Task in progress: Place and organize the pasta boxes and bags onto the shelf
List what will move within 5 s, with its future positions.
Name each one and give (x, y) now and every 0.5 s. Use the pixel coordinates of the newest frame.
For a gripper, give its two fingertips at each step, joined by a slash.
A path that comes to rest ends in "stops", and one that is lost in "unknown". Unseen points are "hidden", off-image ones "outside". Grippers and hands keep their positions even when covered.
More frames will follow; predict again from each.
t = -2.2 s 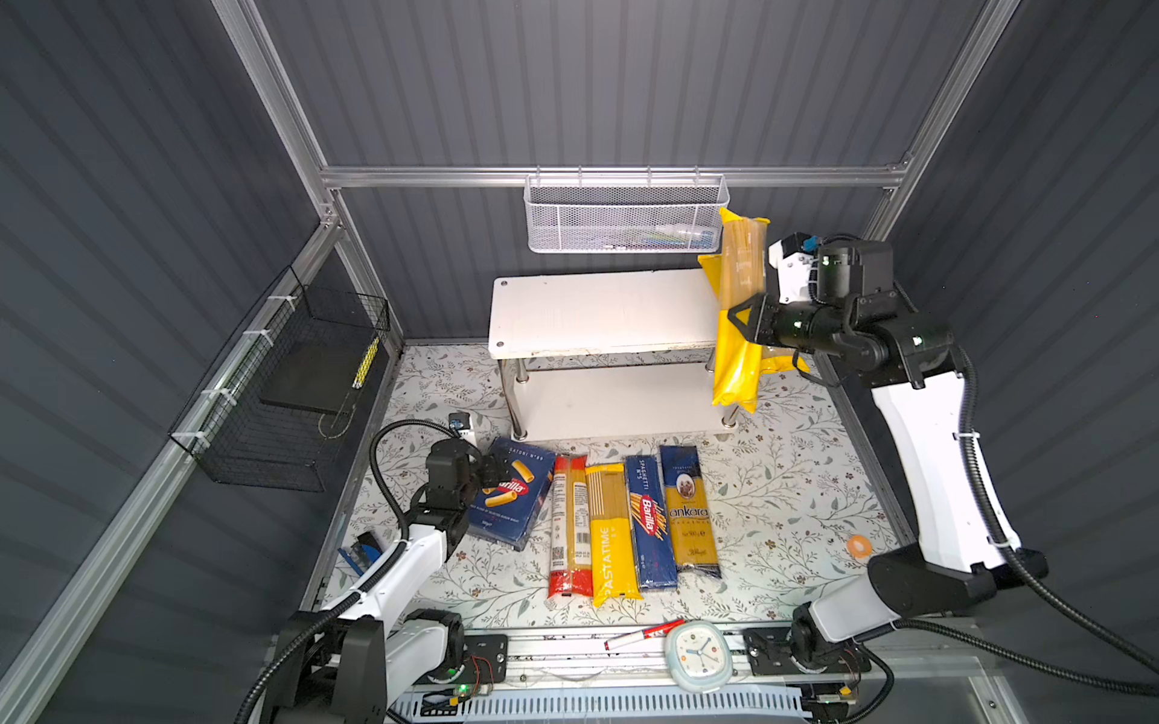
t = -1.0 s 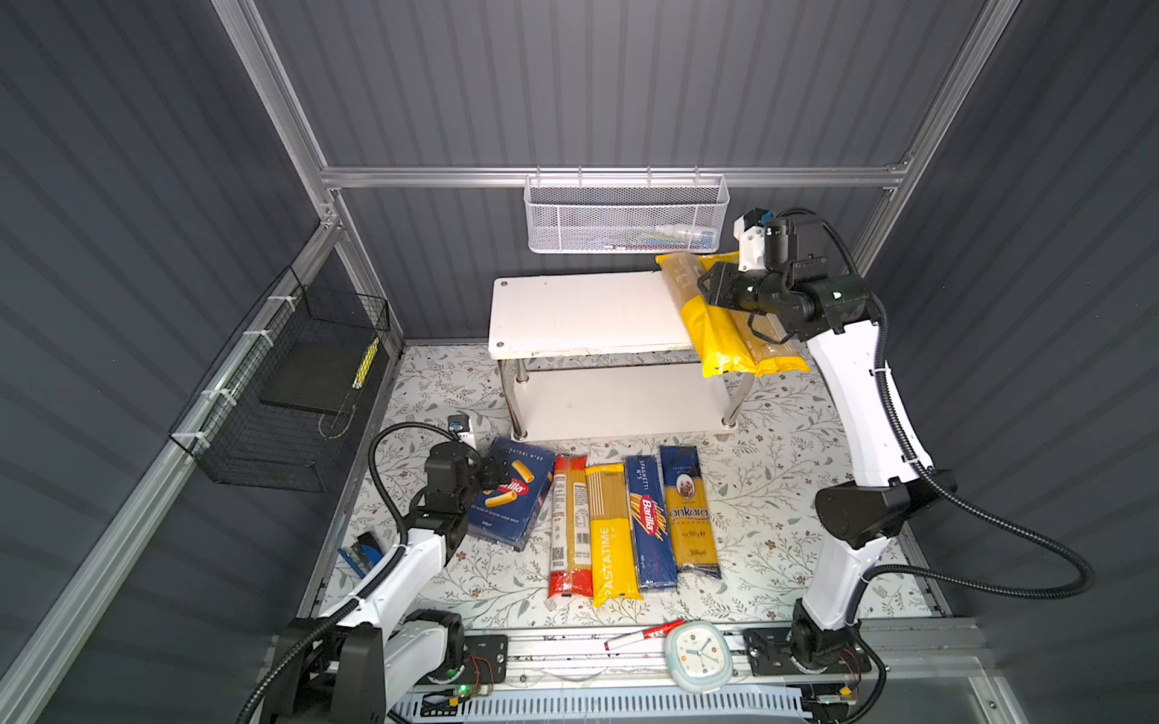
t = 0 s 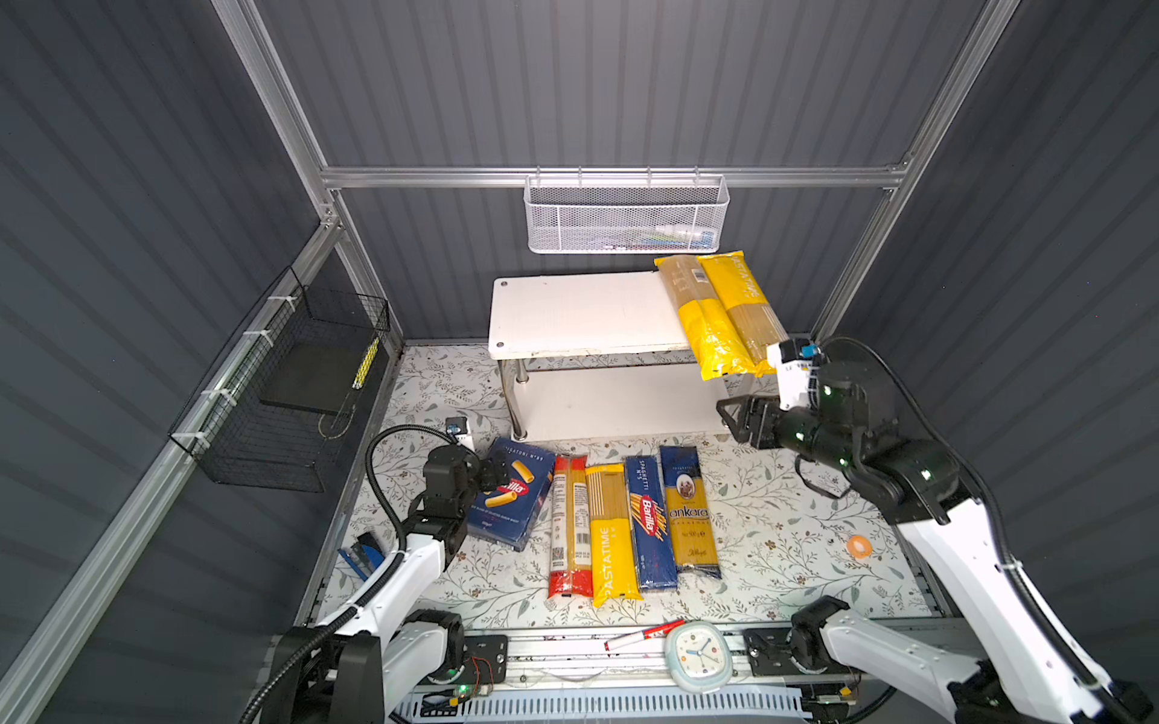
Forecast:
robot's left gripper: (458, 451)/(503, 448) (457, 451)/(502, 447) (459, 452)/(504, 448) (498, 439)/(540, 443) (511, 459)/(550, 465) stops
robot's right gripper: (719, 405)/(746, 405) (700, 478)/(729, 479) (668, 478)/(701, 488) (692, 488)/(735, 498) (693, 499)/(740, 510) (671, 508)/(716, 513) (671, 519)/(716, 523) (685, 524)/(732, 528) (678, 532)/(724, 531) (677, 529)/(722, 530) (676, 525)/(714, 528)

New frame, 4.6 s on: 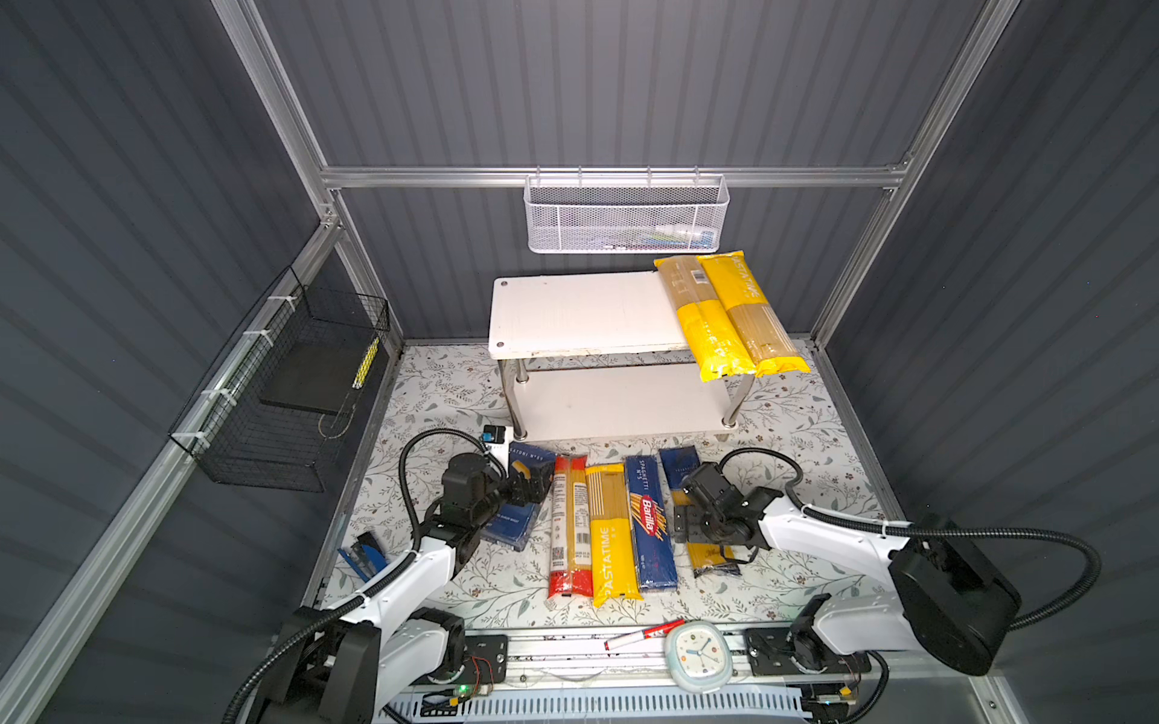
robot's right gripper: (677, 528)/(721, 529) (676, 526)/(713, 528) (683, 530)/(705, 533) (698, 536)/(703, 537) (707, 525)/(712, 525) (681, 526)/(727, 526) (669, 529)/(714, 525) (668, 522)/(711, 519) (674, 517)/(704, 516) (686, 517)/(698, 517) (695, 503)/(699, 503)

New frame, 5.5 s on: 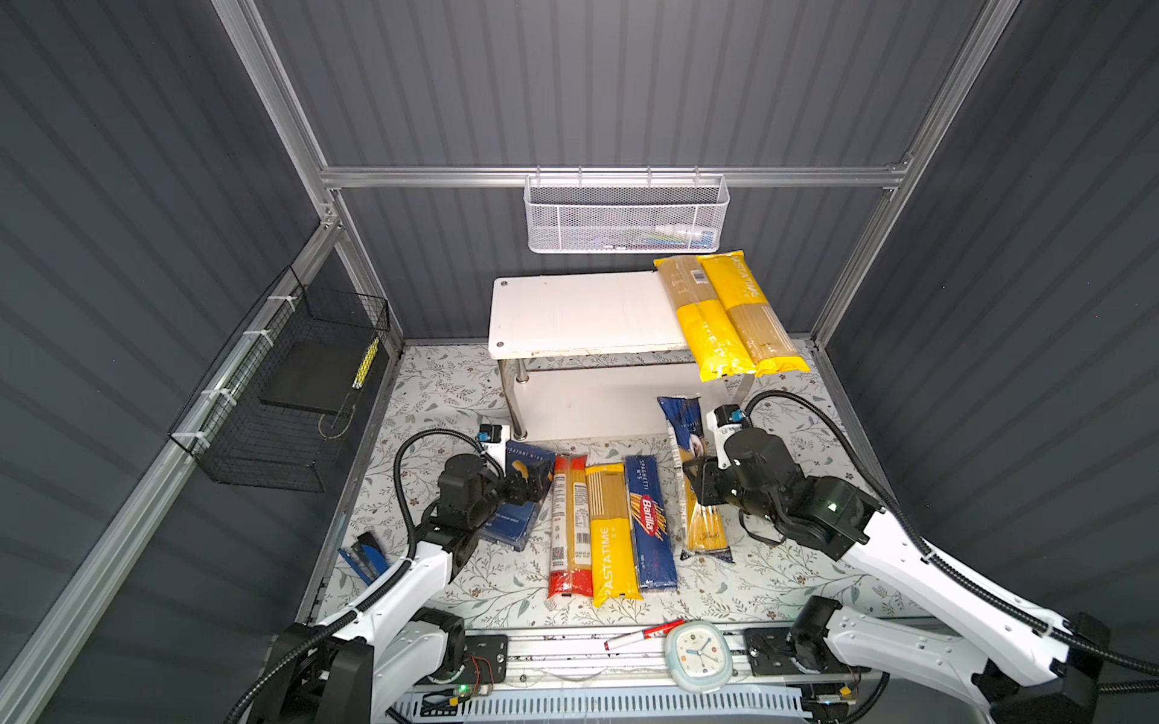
blue and gold Ankara spaghetti bag: (694, 478) (686, 460) (675, 428) (666, 386) (662, 356) (660, 334) (661, 323) (659, 328) (659, 328) (658, 325) (652, 317)
robot's right gripper: (689, 466)/(692, 465) (677, 452)/(679, 452) (673, 419)/(675, 418) (662, 376)/(664, 375) (659, 339)/(662, 338) (642, 312)/(647, 311) (649, 308)/(660, 308) (646, 294)/(679, 292) (669, 402)/(696, 390) (672, 392)/(688, 386) (654, 381)/(683, 374)

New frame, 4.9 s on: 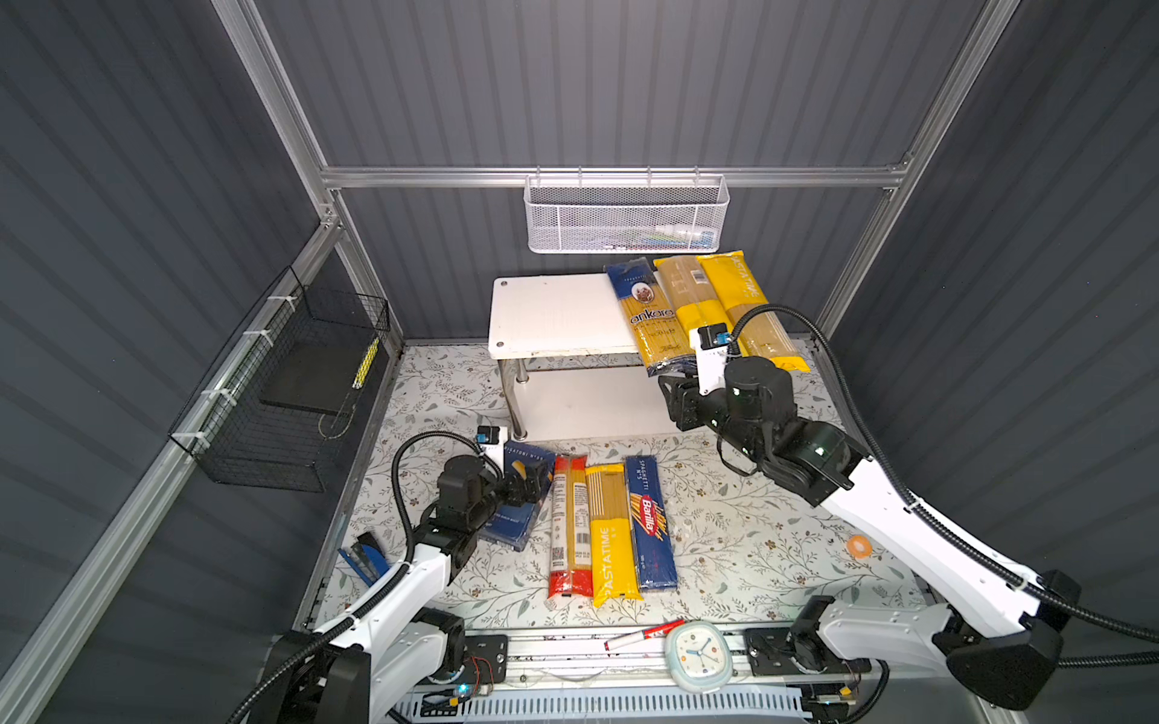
robot's right gripper: (662, 379)/(681, 374) (651, 407)/(696, 391) (663, 441)/(710, 441) (641, 489)/(689, 475) (654, 512)/(701, 506) (649, 524)/(696, 520) (631, 533)/(677, 525) (631, 538)/(677, 529) (639, 543)/(684, 535) (635, 552)/(680, 540) (635, 546)/(673, 539)

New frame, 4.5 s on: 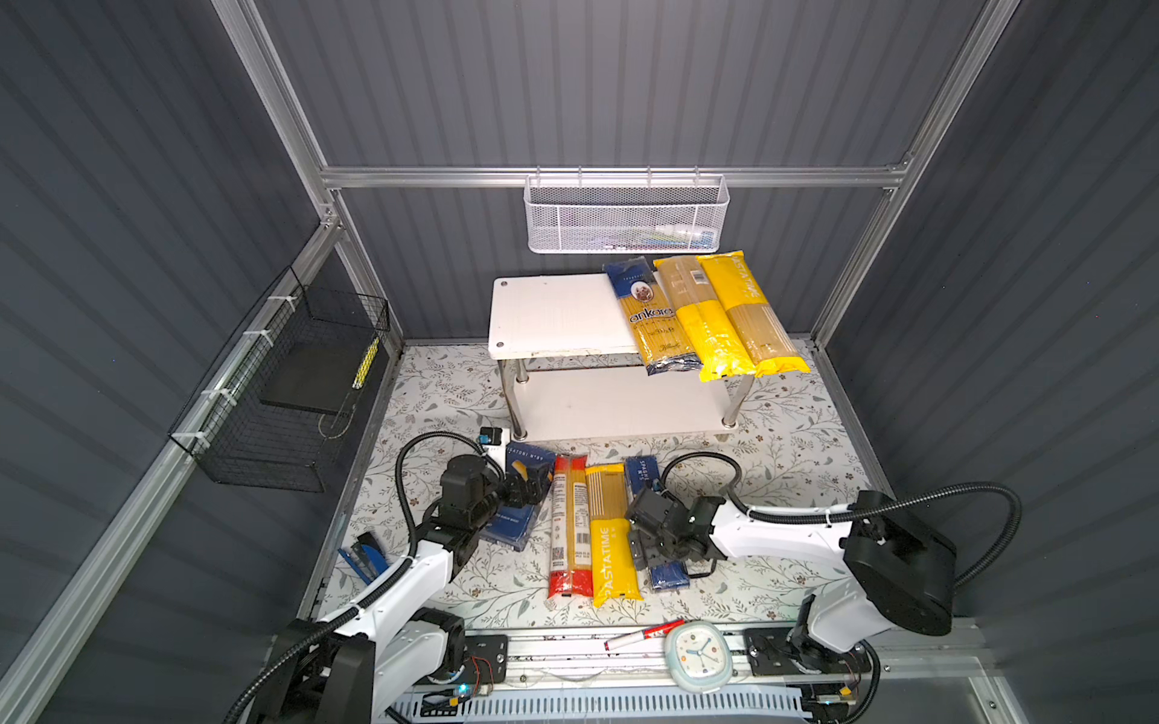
robot's right gripper: (635, 552)/(680, 540) (635, 546)/(673, 539) (645, 541)/(671, 538) (657, 531)/(670, 530) (648, 520)/(677, 516) (641, 541)/(685, 530) (631, 541)/(673, 529) (637, 538)/(675, 529) (637, 533)/(670, 526) (654, 533)/(673, 530) (649, 500)/(664, 498)

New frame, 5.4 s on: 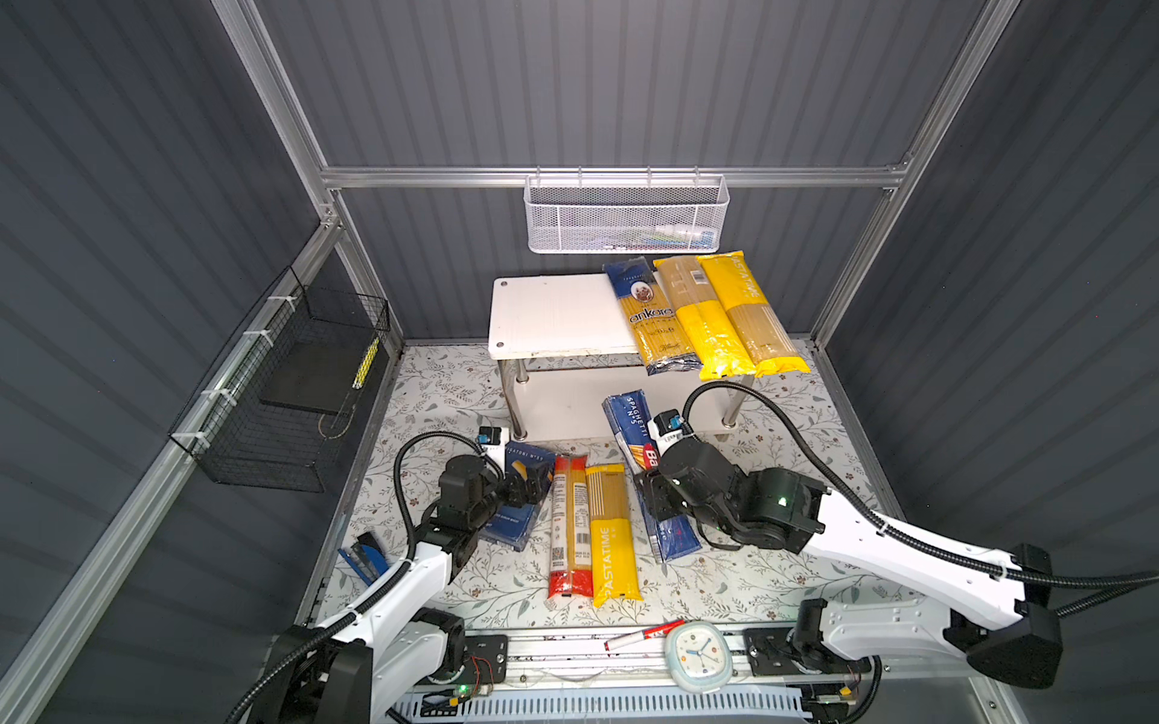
long blue Barilla spaghetti box: (650, 476) (638, 439) (628, 405) (622, 377) (614, 341) (614, 332) (615, 336) (616, 337) (616, 337) (605, 327) (601, 324)
robot's right gripper: (639, 477)/(655, 472) (622, 450)/(641, 441) (618, 403)/(631, 398) (613, 368)/(625, 365) (603, 335)/(615, 333) (603, 326)/(623, 324) (599, 303)/(633, 300) (616, 407)/(645, 395) (639, 399)/(652, 396) (611, 387)/(627, 384) (604, 394)/(629, 384)

